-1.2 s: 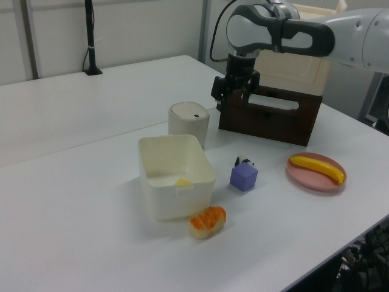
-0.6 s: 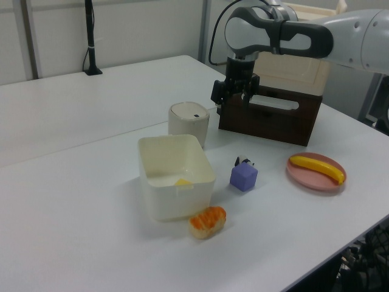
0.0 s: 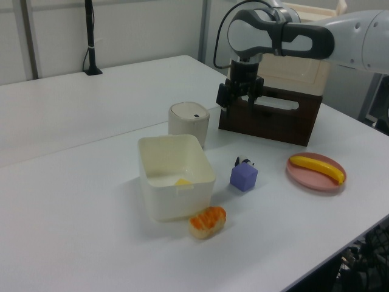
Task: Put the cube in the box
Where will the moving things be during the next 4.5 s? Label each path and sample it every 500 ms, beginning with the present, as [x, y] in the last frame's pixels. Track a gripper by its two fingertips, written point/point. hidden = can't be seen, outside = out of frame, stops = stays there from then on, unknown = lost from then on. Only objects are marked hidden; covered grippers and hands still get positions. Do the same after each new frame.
purple cube: [244, 176] [244, 176] [244, 176] [244, 176] [244, 175] [231, 135] [199, 129] [169, 154] [162, 179] [162, 179]
gripper: [249, 111]/[227, 118] [260, 138]/[244, 149] [260, 161]/[246, 175] [255, 167]/[241, 180] [251, 171]/[242, 180] [247, 132]/[237, 138] [200, 119]/[189, 123] [186, 137]/[167, 144] [220, 108]/[197, 115] [252, 100]/[229, 104]

